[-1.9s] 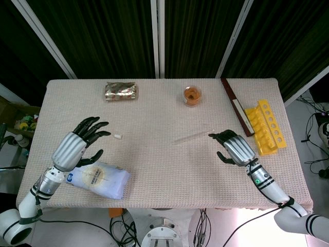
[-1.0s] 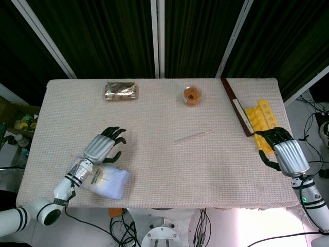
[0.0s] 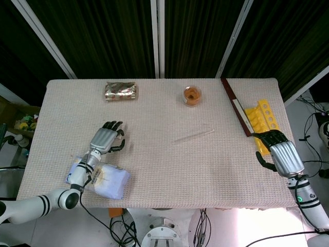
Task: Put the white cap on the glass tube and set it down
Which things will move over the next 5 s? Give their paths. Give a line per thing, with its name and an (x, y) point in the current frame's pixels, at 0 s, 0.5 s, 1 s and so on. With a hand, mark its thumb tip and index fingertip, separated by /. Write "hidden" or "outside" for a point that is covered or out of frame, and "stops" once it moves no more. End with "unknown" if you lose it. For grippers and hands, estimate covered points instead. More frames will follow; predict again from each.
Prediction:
small white cap: (119, 136) (113, 136) (113, 135) (112, 135) (112, 135) (112, 135) (108, 131) (109, 134) (110, 139) stops
left robot hand: (124, 139)/(123, 135) (112, 138)/(111, 133) (112, 134)/(111, 130) (112, 138)/(114, 130) (112, 138)/(114, 131) (111, 137)/(112, 132) (106, 133)/(108, 128) (106, 136)/(108, 131) (108, 142)/(110, 135) stops
right robot hand: (257, 152)/(251, 134) (258, 153)/(253, 135) (259, 153)/(255, 135) (259, 153)/(256, 136) (260, 154)/(256, 136) (261, 153)/(257, 136) (256, 153)/(251, 136) (218, 149)/(210, 134) (198, 141)/(190, 129) (194, 139)/(187, 129) (193, 139)/(186, 129)

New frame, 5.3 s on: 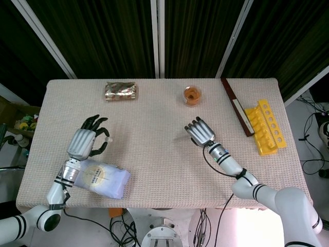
small white cap: (109, 139) (109, 135) (122, 129) (133, 128) (137, 129) (139, 130) (138, 130) (137, 130) (138, 130) (142, 129) (151, 132)
clear glass tube: (194, 135) (189, 134) (177, 133) (167, 133) (163, 134) (162, 134) (161, 134) (161, 134) (161, 134) (165, 133) (173, 132)
left robot hand: (106, 142)/(108, 136) (106, 138)/(108, 132) (118, 133)/(120, 126) (129, 131)/(131, 124) (132, 132)/(135, 125) (134, 133)/(137, 126) (134, 133)/(136, 126) (134, 132)/(136, 126) (134, 133)/(137, 124) (131, 131)/(135, 113) (117, 127)/(118, 107)
right robot hand: (192, 138)/(186, 129) (187, 136)/(184, 129) (176, 135)/(175, 129) (164, 136)/(163, 130) (159, 136)/(158, 130) (157, 137)/(156, 131) (156, 137)/(155, 131) (155, 137)/(154, 131) (154, 137)/(154, 131) (160, 136)/(159, 130) (173, 135)/(171, 129)

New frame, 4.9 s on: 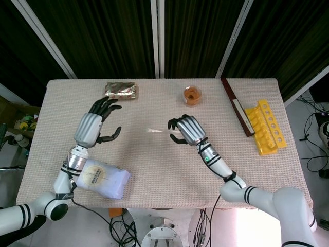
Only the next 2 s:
small white cap: (149, 130) (155, 138) (156, 142) stops
clear glass tube: (172, 132) (177, 136) (177, 138) stops
left robot hand: (120, 127)/(122, 107) (109, 126)/(109, 107) (104, 126)/(104, 107) (83, 127)/(82, 108) (44, 147)/(44, 128)
right robot hand: (171, 134)/(169, 129) (176, 139)/(173, 131) (179, 143)/(170, 129) (200, 140)/(190, 117) (258, 149)/(260, 121)

